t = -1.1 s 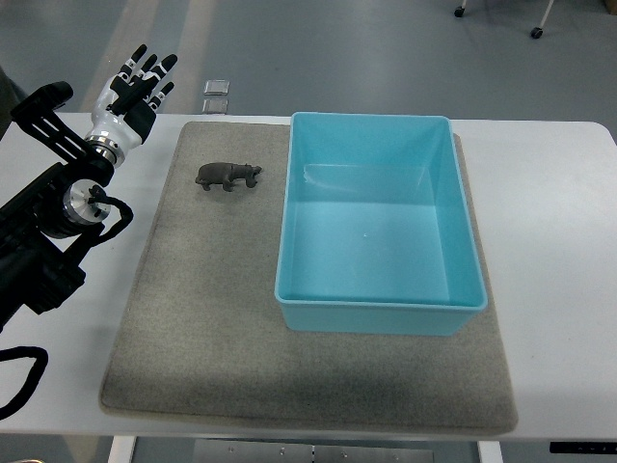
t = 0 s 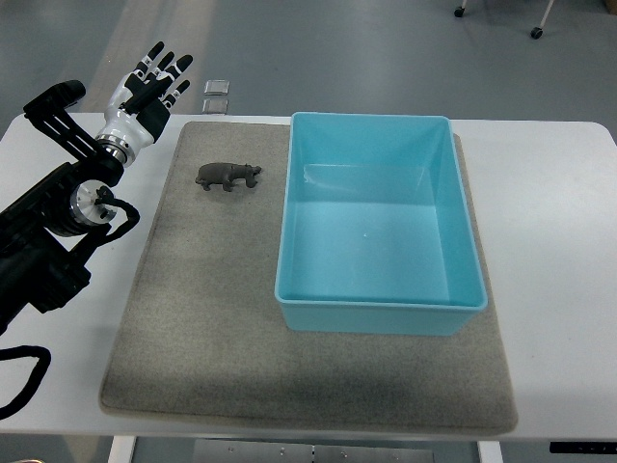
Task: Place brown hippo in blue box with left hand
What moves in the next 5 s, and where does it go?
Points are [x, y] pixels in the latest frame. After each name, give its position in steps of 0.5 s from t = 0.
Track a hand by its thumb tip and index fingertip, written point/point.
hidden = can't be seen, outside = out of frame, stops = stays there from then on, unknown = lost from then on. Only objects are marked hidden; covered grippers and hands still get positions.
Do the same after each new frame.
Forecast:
black and white robot hand: [190, 58]/[161, 43] [208, 61]/[178, 32] [222, 69]/[195, 29] [231, 84]/[212, 35] [233, 127]/[227, 61] [217, 170]/[233, 102] [206, 180]/[229, 113] [211, 187]/[235, 122] [215, 186]/[237, 132] [218, 184]/[236, 144] [220, 183]/[235, 154]

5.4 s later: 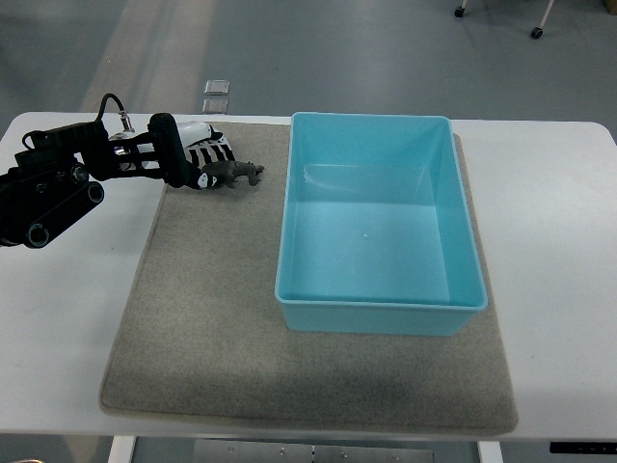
brown toy hippo: [231, 173] [256, 117] [321, 91] [373, 176] [375, 220] [374, 235] [382, 236] stops
black and white robot hand: [221, 182]/[233, 162] [239, 128]/[258, 105] [296, 101]/[324, 76] [350, 181]/[380, 162] [355, 222]/[383, 209] [354, 237]/[381, 224] [357, 250]/[410, 186] [372, 179]/[399, 93] [324, 73]/[297, 2] [260, 67]/[225, 26] [218, 66]/[178, 43]

